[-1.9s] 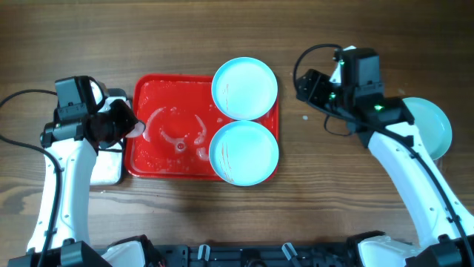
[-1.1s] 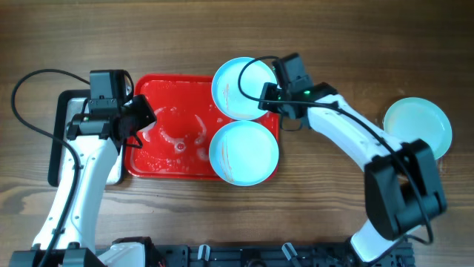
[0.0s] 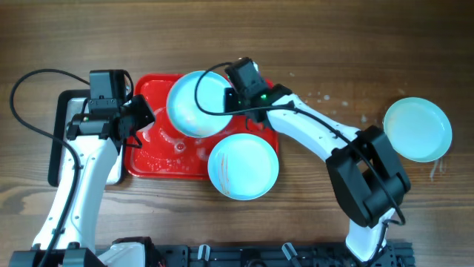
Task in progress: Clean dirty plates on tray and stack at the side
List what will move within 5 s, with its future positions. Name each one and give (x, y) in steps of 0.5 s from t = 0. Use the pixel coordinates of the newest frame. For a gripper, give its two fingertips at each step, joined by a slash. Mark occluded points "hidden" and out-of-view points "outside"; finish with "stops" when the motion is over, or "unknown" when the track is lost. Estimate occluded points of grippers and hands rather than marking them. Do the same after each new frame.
light blue plate: (200, 104) (182, 128) (182, 128) (184, 128) (184, 128) (183, 128) (184, 118) (186, 107) (187, 105) (187, 105) (187, 110)
pink sponge: (145, 123) (145, 123) (138, 123) (149, 129) (155, 143) (151, 141) (162, 131) (174, 115) (183, 97) (182, 98) (177, 116)
robot's left gripper: (141, 112)/(141, 112) (140, 112)/(140, 112) (124, 111)/(124, 111) (140, 123)/(140, 122) (150, 136)/(150, 136) (147, 136)/(147, 136) (145, 115)/(145, 115) (173, 112)/(173, 112) (182, 102)/(182, 102) (168, 98)/(168, 98) (179, 115)/(179, 115)
robot's right gripper: (234, 100)/(234, 100) (204, 116)/(218, 115) (205, 125)/(223, 123) (205, 111)/(221, 108) (213, 86)/(225, 80) (203, 109)/(210, 105) (211, 110)/(211, 110) (218, 109)/(218, 109) stops

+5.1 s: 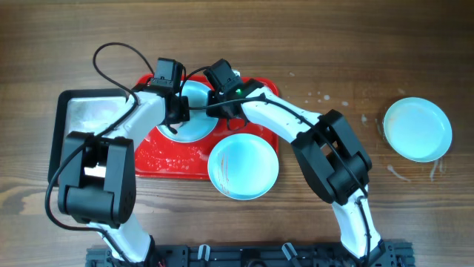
light blue plate: (187, 111) (187, 111) (192, 107) (194, 105) (192, 104) (191, 103) (188, 104) (187, 113) (186, 107) (185, 108) (216, 81)
pink sponge: (176, 120) (175, 111) (193, 112) (199, 110) (195, 106) (192, 101) (176, 96) (170, 128) (193, 119) (152, 110) (136, 106)
robot's left gripper: (174, 116)/(174, 116) (166, 116)/(166, 116) (189, 121)/(190, 121) (199, 99)/(199, 99) (190, 104)/(190, 104) (208, 106)/(208, 106) (174, 92)/(174, 92) (170, 122)/(170, 122) (196, 112)/(196, 112) (150, 103)/(151, 103) (136, 99)/(137, 99)
robot's right gripper: (218, 108)/(218, 108) (217, 108)/(217, 108) (222, 105)/(222, 105) (227, 100)/(227, 100) (223, 103)/(224, 103) (223, 103)/(223, 103) (220, 103)/(220, 103) (217, 107)/(217, 107) (217, 106)/(217, 106) (217, 106)/(217, 106) (261, 68)/(262, 68)

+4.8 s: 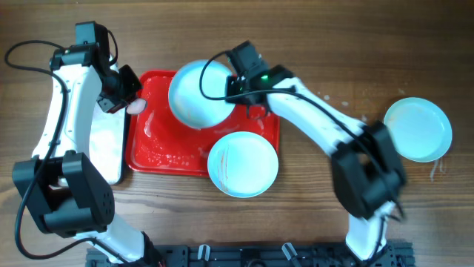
light blue plate: (202, 94) (236, 62) (234, 67) (264, 67) (354, 61) (398, 93) (428, 129) (418, 128) stops
light blue plate: (243, 165) (243, 165) (243, 165) (243, 165) (243, 165) (243, 165) (243, 165) (243, 165) (243, 165) (243, 165) (238, 148)
robot's right gripper: (235, 93)/(235, 93) (265, 69)/(265, 69) (246, 88)/(246, 88) (272, 68)/(272, 68) (389, 74)/(389, 74) (441, 144)/(442, 144) (449, 156)/(450, 157) (422, 121)/(435, 144) (289, 131)/(307, 138) (267, 168)/(280, 171) (273, 171)/(275, 172)

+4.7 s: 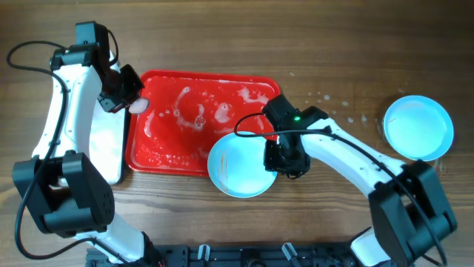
light blue plate: (243, 165) (234, 138) (226, 111) (223, 118) (220, 116) (219, 116) (217, 117) (215, 117) (213, 116) (221, 105) (220, 107)
pink sponge: (138, 106) (138, 106) (138, 106) (143, 103) (172, 101) (206, 107) (211, 114) (211, 121) (195, 118) (210, 100) (216, 99)
robot's left gripper: (138, 98)/(138, 98) (138, 98)/(138, 98) (138, 98)/(138, 98) (138, 98)/(138, 98) (168, 92)/(168, 92) (222, 108)/(222, 108) (193, 120)/(193, 120) (226, 120)/(226, 120) (184, 117)/(184, 117) (212, 87)/(212, 87) (221, 79)/(221, 79)
robot's right gripper: (269, 170)/(281, 172) (273, 170)/(273, 170) (258, 116)/(259, 116) (252, 120)/(260, 122) (251, 118)/(252, 118) (251, 118)/(251, 118) (248, 120)/(248, 120) (248, 120)/(248, 120) (241, 122)/(242, 122) (247, 117)/(248, 117) (248, 116)/(248, 116)

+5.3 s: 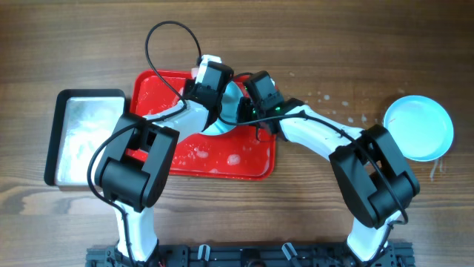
light blue plate: (215, 106) (194, 115) (197, 114) (210, 119) (215, 121) (216, 121) (212, 110) (209, 103) (208, 105) (208, 109) (207, 116)
pink sponge: (209, 100) (194, 109) (191, 110) (198, 117) (200, 132) (205, 144) (201, 119) (199, 99) (207, 99) (212, 107) (206, 123)
robot's left gripper: (202, 81)/(202, 81) (171, 106)/(171, 106) (186, 112)/(186, 112) (201, 116)/(201, 116) (204, 119)/(204, 119) (217, 149)/(217, 149) (194, 118)/(194, 118) (198, 84)/(198, 84) (222, 108)/(223, 108) (204, 83)/(204, 83) (172, 103)/(172, 103)
robot's right gripper: (245, 113)/(246, 113) (246, 119)/(246, 119) (229, 109)/(245, 108) (224, 110)/(240, 108) (241, 109)/(241, 109) (240, 109)/(241, 109) (238, 109)/(239, 109) (237, 110)/(237, 110) (237, 110)/(237, 110) (236, 110)/(237, 110) (228, 113)/(228, 113)

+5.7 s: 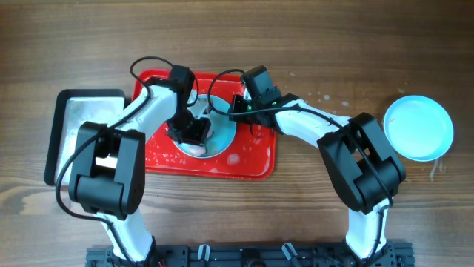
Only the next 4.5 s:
light blue plate: (204, 126) (202, 116) (201, 115) (203, 123) (204, 115) (210, 104) (243, 94) (267, 79) (245, 88) (248, 90)
pink sponge: (197, 146) (194, 121) (191, 116) (197, 135) (213, 122) (184, 111) (161, 116) stops
robot's left gripper: (205, 146)/(205, 146) (206, 96)/(206, 96) (176, 112)/(176, 112) (208, 141)/(208, 141) (225, 121)/(226, 121) (177, 110)/(177, 110) (158, 106)/(158, 106) (164, 106)/(164, 106) stops
robot's right gripper: (231, 113)/(232, 113) (238, 107)/(239, 107) (229, 113)/(230, 113) (231, 112)/(232, 112) (237, 107)/(237, 108) (233, 112)/(234, 112) (277, 90)/(277, 90) (301, 94)/(301, 94) (263, 92)/(264, 92) (264, 92)/(264, 92)

